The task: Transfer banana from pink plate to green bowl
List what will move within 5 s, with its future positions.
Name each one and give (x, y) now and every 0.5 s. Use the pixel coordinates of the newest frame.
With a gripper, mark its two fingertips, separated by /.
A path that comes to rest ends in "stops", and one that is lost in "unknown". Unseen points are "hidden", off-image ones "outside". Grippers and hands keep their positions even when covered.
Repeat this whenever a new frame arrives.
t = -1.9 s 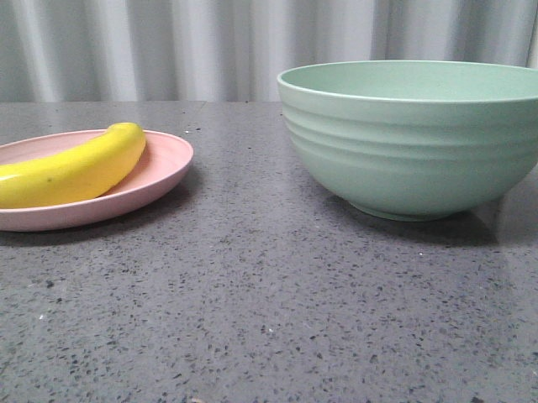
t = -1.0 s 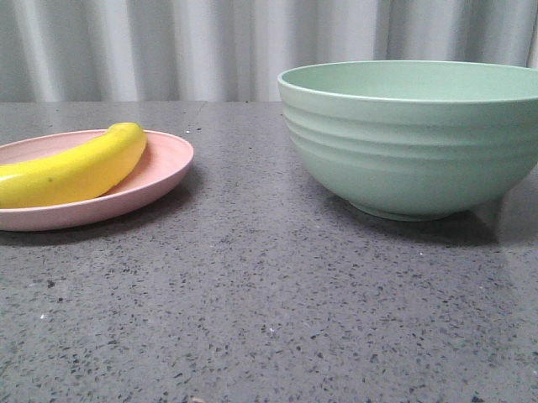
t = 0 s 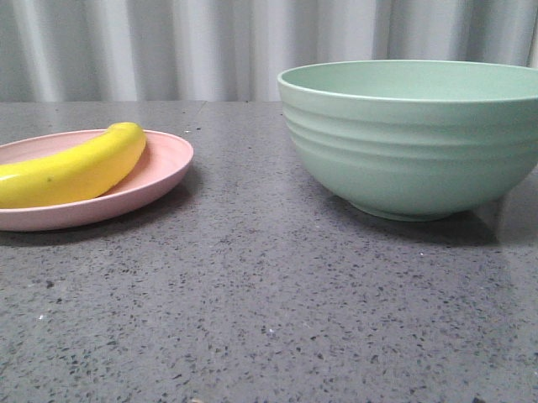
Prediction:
yellow banana: (64, 170) (64, 170) (64, 170) (64, 170) (64, 170) (64, 170) (64, 170) (64, 170) (61, 165) (48, 141) (82, 106)
pink plate: (72, 177) (72, 177) (72, 177) (72, 177) (72, 177) (72, 177) (72, 177) (72, 177) (71, 177) (64, 176) (61, 175)
left gripper: outside outside outside outside outside outside outside (36, 121)/(13, 106) (73, 183)/(41, 163) (80, 156)/(44, 138) (129, 118)/(92, 103)

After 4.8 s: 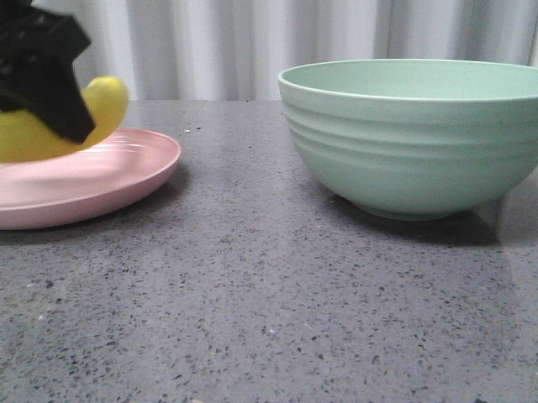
yellow banana: (40, 126) (145, 76) (229, 35) (231, 41) (257, 59) (351, 24) (435, 71) (395, 107) stops
left gripper: (84, 139)/(46, 123) (198, 87)/(162, 74) (288, 45)/(254, 35) (291, 43)/(249, 35) (299, 34)/(231, 34) outside outside outside outside outside outside
right gripper: outside outside outside (330, 0)/(347, 31) (319, 0)/(339, 12) outside (403, 1)/(462, 0) (397, 23)/(451, 28) outside outside outside

